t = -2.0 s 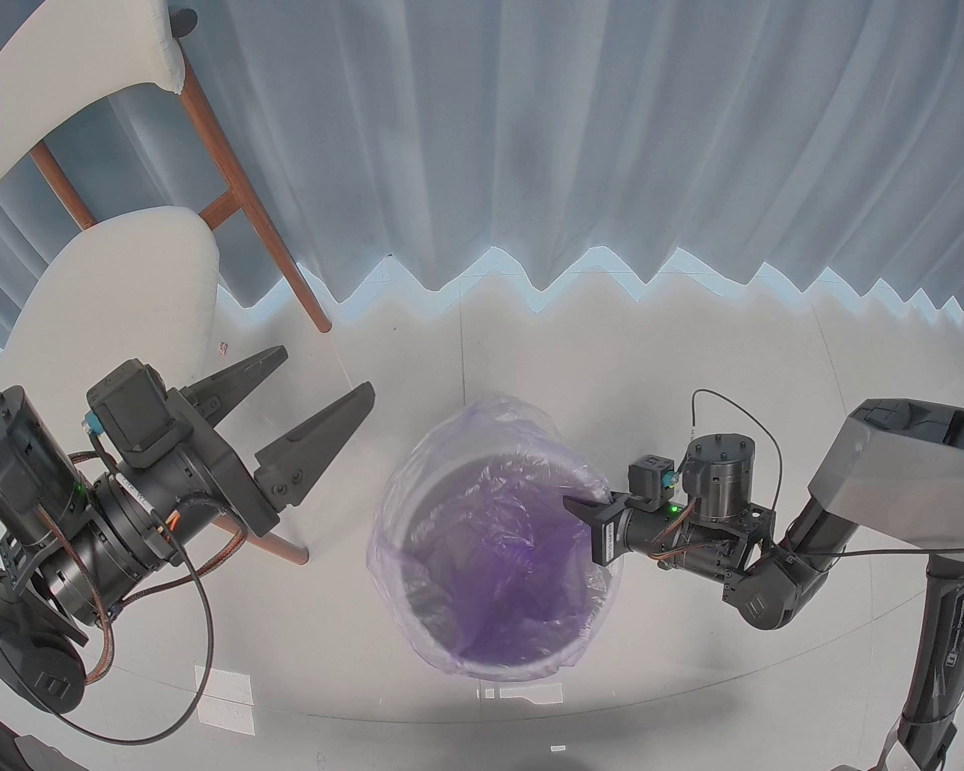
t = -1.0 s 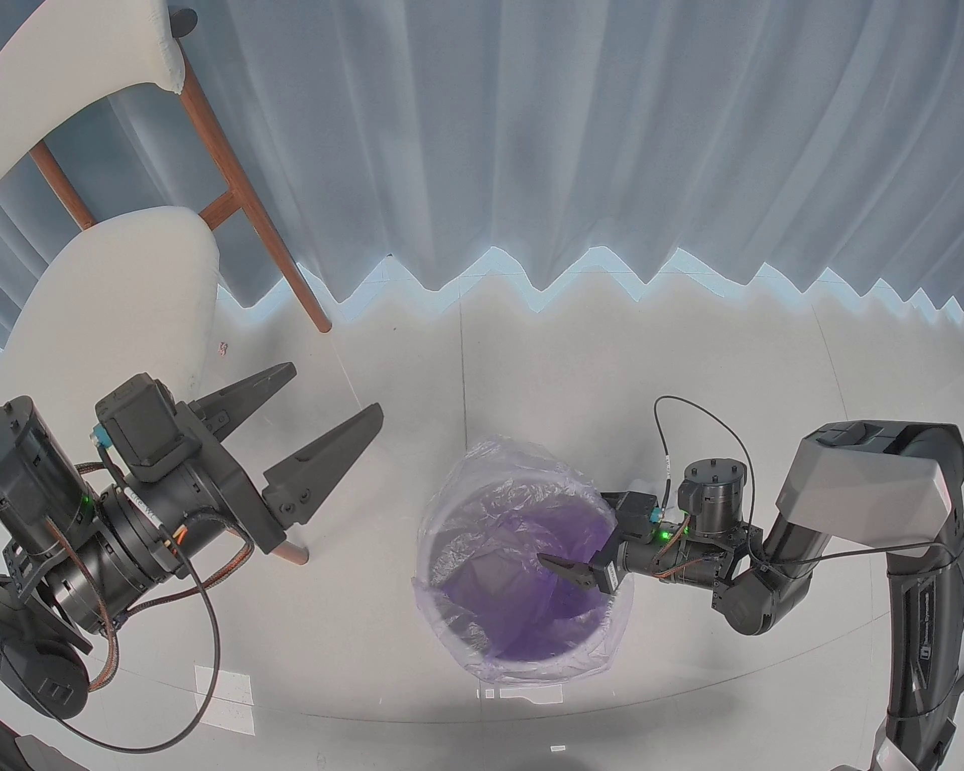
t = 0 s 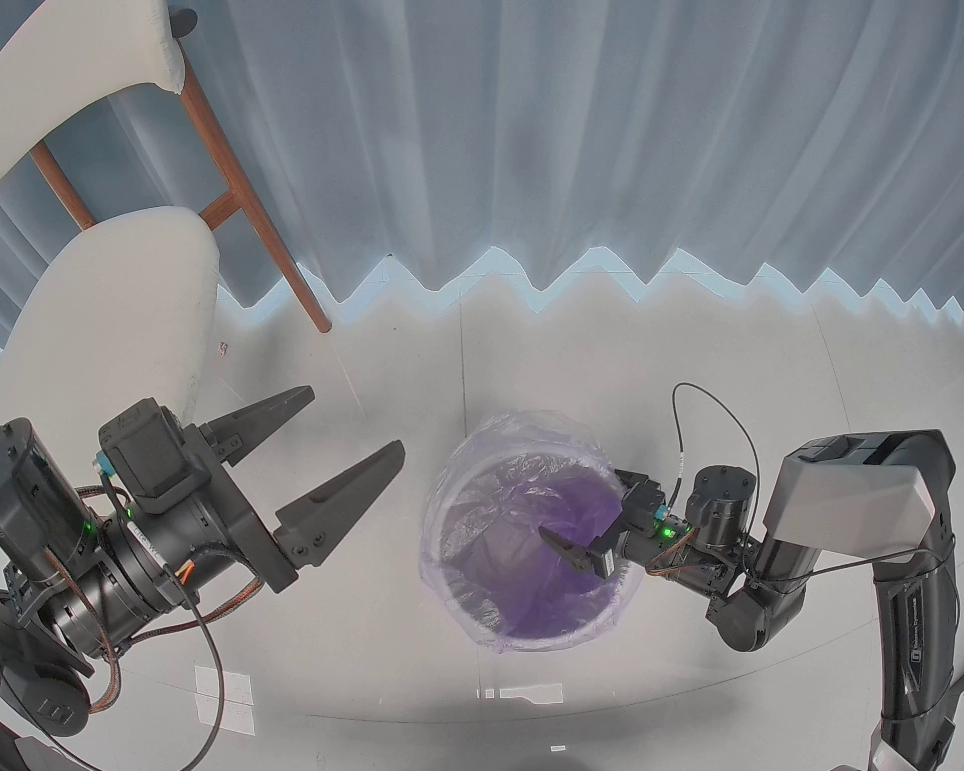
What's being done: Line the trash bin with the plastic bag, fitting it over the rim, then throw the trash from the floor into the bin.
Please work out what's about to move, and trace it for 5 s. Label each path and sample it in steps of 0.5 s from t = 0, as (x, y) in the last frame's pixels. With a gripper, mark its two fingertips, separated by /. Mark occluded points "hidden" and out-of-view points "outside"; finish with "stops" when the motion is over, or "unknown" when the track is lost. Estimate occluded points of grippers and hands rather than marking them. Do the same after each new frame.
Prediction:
white round trash bin: (527, 547) (500, 546) stops
purple plastic bag: (529, 533) (499, 541) (494, 543) (495, 545) (495, 547) stops
robot's left gripper: (309, 394)/(395, 450) (312, 399)/(398, 458) (314, 408)/(399, 468) (307, 417)/(392, 468) (307, 451)/(390, 485) (318, 502)/(390, 514) (360, 518)/(415, 502) (356, 515)/(404, 491) (356, 525)/(403, 502) (371, 525)/(391, 515) (381, 529)/(383, 528)
robot's right gripper: (542, 534)/(592, 478) (521, 547)/(569, 489) (549, 499)/(608, 451) (556, 514)/(614, 463) (597, 461)/(649, 467) (594, 483)/(634, 518) (603, 454)/(630, 491) (603, 454)/(628, 491) (599, 461)/(625, 497) (592, 472)/(619, 505) (591, 473)/(618, 506)

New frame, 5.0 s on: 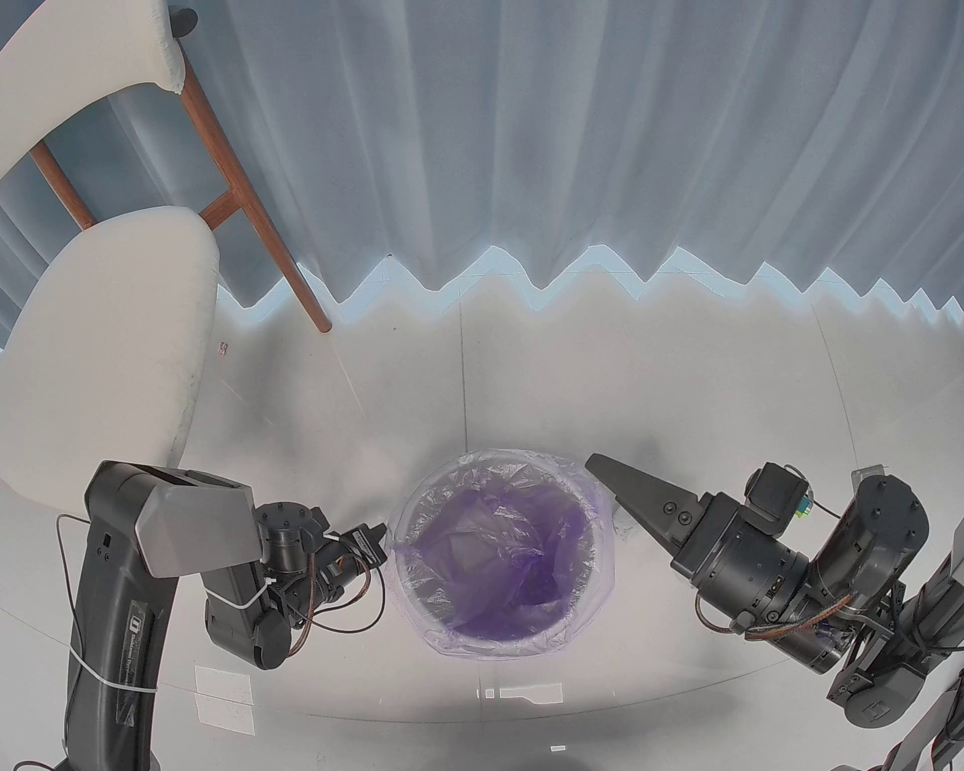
white round trash bin: (499, 550) (499, 550) (499, 550) (499, 550) (499, 550) (499, 550) (499, 550) (482, 535) (442, 500) (414, 492) (439, 492)
purple plastic bag: (500, 553) (500, 553) (499, 554) (499, 554) (499, 554) (499, 554) (499, 554) (484, 541) (447, 507) (421, 501) (444, 501)
crumpled white paper: (645, 509) (645, 509) (645, 509) (645, 509) (645, 509) (645, 509) (645, 509) (633, 500) (603, 476) (581, 470) (599, 470)
robot's left gripper: (381, 529)/(383, 528) (380, 543)/(382, 542) (372, 554)/(374, 553) (370, 546)/(374, 545) (341, 538)/(393, 522) (319, 432)/(375, 411) (351, 378)/(389, 414) (356, 380)/(229, 381) (321, 361)/(176, 356) (334, 404)/(340, 459) (356, 455)/(386, 499)
robot's right gripper: (591, 473)/(618, 506) (589, 475)/(618, 508) (589, 476)/(619, 508) (589, 477)/(619, 509) (589, 478)/(618, 509) (588, 479)/(617, 511) (607, 428)/(618, 470) (698, 341)/(634, 421) (711, 348)/(645, 423) (706, 361)/(646, 430) (696, 371)/(644, 434)

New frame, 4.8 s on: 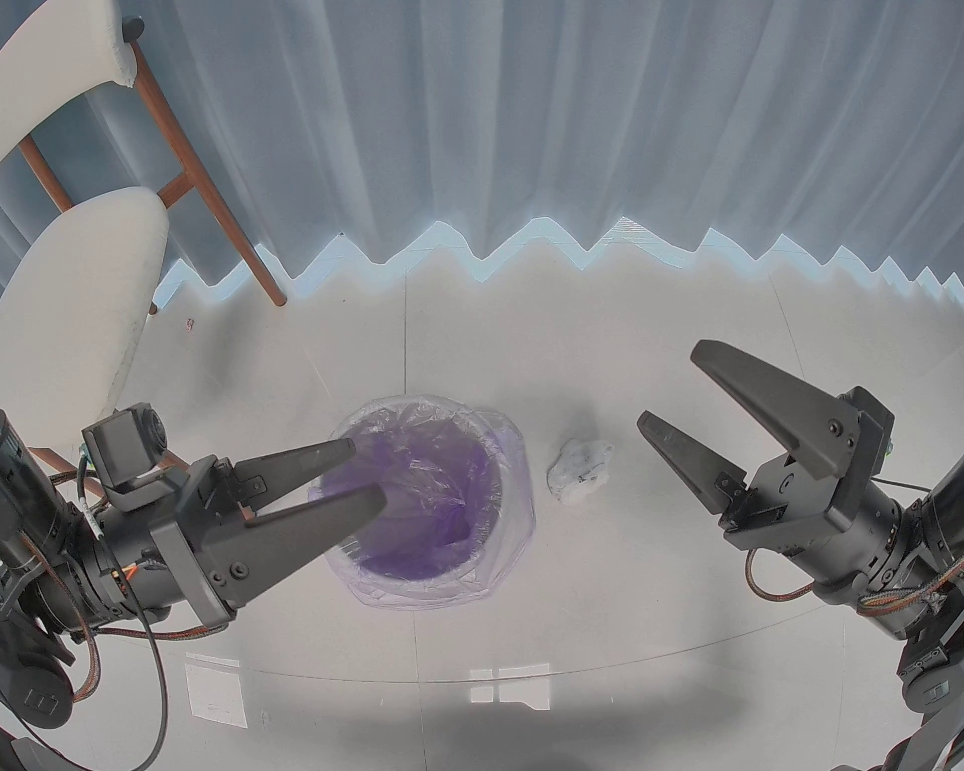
white round trash bin: (413, 492) (477, 492) (540, 488) (565, 480) (565, 468) (565, 459) stops
purple plastic bag: (420, 501) (480, 501) (535, 497) (557, 489) (557, 478) stops
crumpled white paper: (580, 470) (627, 470) (673, 470) (689, 464) (684, 455) (681, 447) stops
robot's left gripper: (349, 445)/(375, 495) (382, 510)/(433, 541) (432, 582)/(482, 601) (433, 589)/(488, 602) (432, 589)/(485, 584) (411, 574)/(464, 563) (438, 536)/(489, 526) (453, 534)/(493, 526) (476, 527)/(479, 527) (469, 554)/(471, 553) (465, 555)/(467, 554)
robot's right gripper: (699, 368)/(643, 435) (696, 372)/(646, 432) (699, 366)/(652, 427) (691, 373)/(648, 432) (687, 377)/(646, 435) (684, 382)/(644, 439) (724, 347)/(668, 411) (757, 323)/(686, 392) (767, 322)/(690, 391) (775, 323)/(694, 391) (776, 323)/(695, 391)

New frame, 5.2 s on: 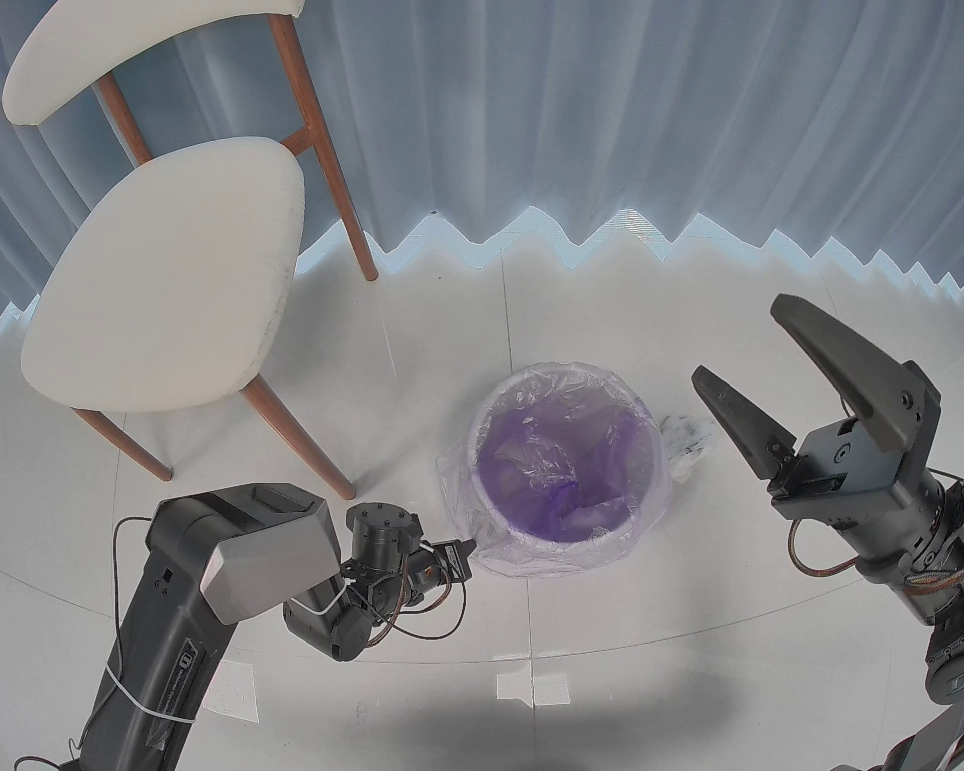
white round trash bin: (565, 459) (565, 459) (568, 460) (571, 461) (536, 463) (462, 466) (405, 471) (407, 498) (407, 543) stops
purple plastic bag: (557, 471) (559, 473) (562, 473) (565, 473) (532, 474) (467, 476) (416, 480) (417, 506) (417, 547) stops
crumpled white paper: (681, 447) (681, 447) (685, 449) (688, 450) (667, 454) (616, 458) (574, 460) (576, 481) (577, 514) stops
robot's left gripper: (460, 543)/(473, 541) (426, 551)/(488, 548) (381, 437)/(450, 452) (260, 219)/(280, 170) (160, 144)/(116, 63) (140, 151)/(85, 72) (113, 221)/(27, 175) (78, 303)/outside (38, 209)/outside (41, 203)/outside (44, 205)/outside
robot's right gripper: (779, 321)/(696, 390) (782, 319)/(699, 386) (778, 322)/(702, 386) (669, 451)/(671, 458) (626, 531)/(669, 516) (601, 537)/(652, 522) (593, 537)/(645, 534) (576, 518)/(627, 536) (587, 500)/(634, 523) (588, 509)/(633, 532) (581, 495)/(625, 522)

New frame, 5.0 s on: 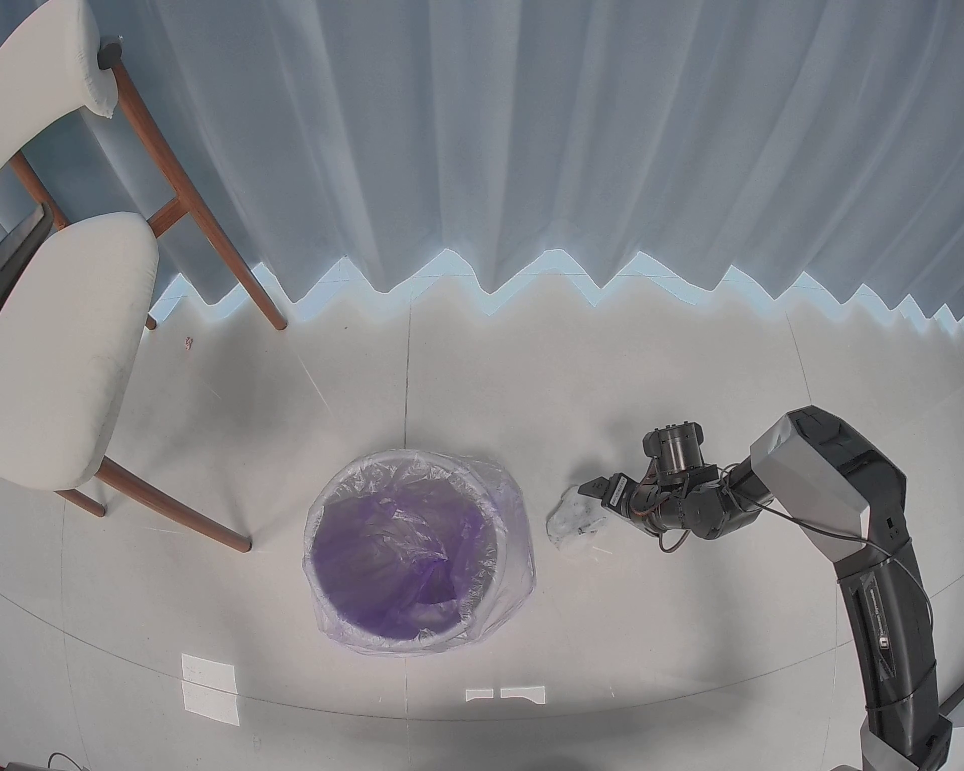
white round trash bin: (407, 547) (407, 547) (407, 547) (407, 547) (408, 547) (410, 547) (413, 547) (474, 548) (505, 562) stops
purple plastic bag: (417, 551) (417, 551) (417, 551) (417, 551) (419, 551) (421, 551) (423, 551) (479, 553) (506, 563) stops
crumpled white paper: (578, 516) (576, 516) (569, 514) (594, 490) (585, 494) (549, 519) (512, 544) (544, 516) (548, 533) (539, 547) (519, 547)
robot's left gripper: (44, 205)/outside (52, 214)/outside (54, 217)/outside (57, 221)/outside (69, 230)/outside (141, 299)/(78, 278) (209, 372)/(207, 365) (220, 364)/(231, 348) (249, 313)/(293, 266) (307, 345)/(374, 310) (315, 353)/(384, 322)
robot's right gripper: (581, 495)/(625, 522) (560, 506)/(606, 533) (584, 523)/(588, 526) (608, 499)/(612, 502) (639, 465)/(644, 467) (568, 492)/(573, 489) (539, 572)/(544, 568) (567, 543)/(573, 540) (569, 556)/(576, 554) (558, 570)/(570, 565) (515, 576)/(591, 550)

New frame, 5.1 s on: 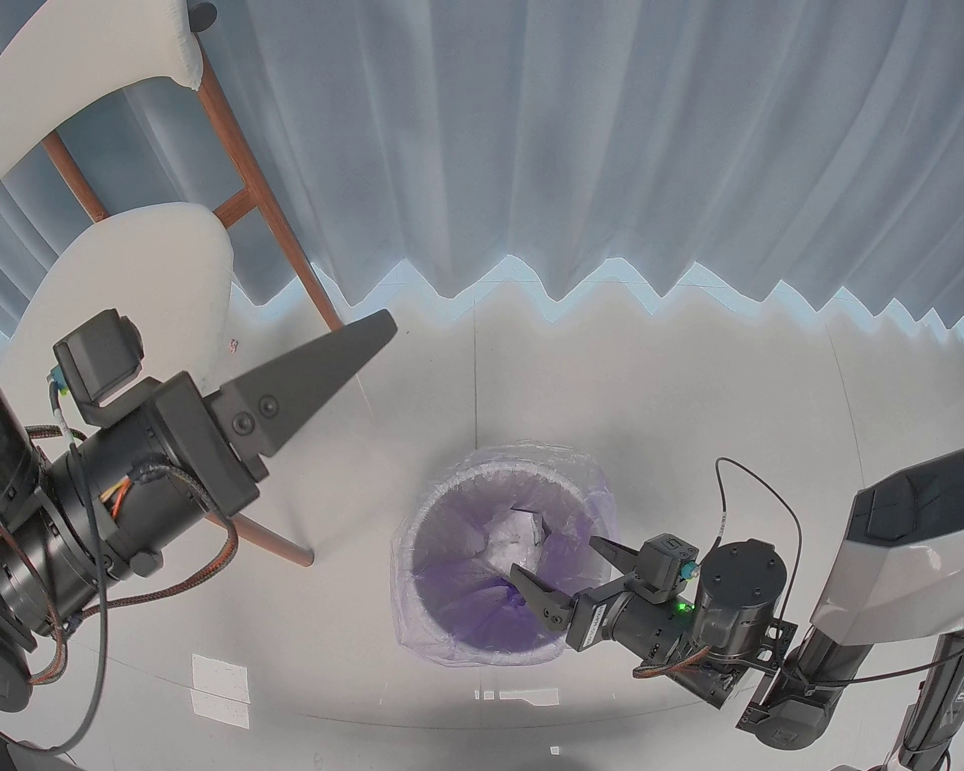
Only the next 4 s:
robot's left gripper: (315, 355)/(384, 325) (285, 351)/(366, 347) (135, 340)/(191, 321) (21, 518)/(53, 539) (67, 645)/(123, 694) (44, 645)/(118, 687) (34, 643)/(106, 678) (44, 646)/(117, 686) (51, 648)/(123, 692)
robot's right gripper: (515, 575)/(591, 549) (536, 509)/(613, 493) (714, 393)/(774, 393) (870, 499)/(914, 480) (878, 648)/(926, 608) (887, 659)/(939, 619) (891, 665)/(942, 617) stops

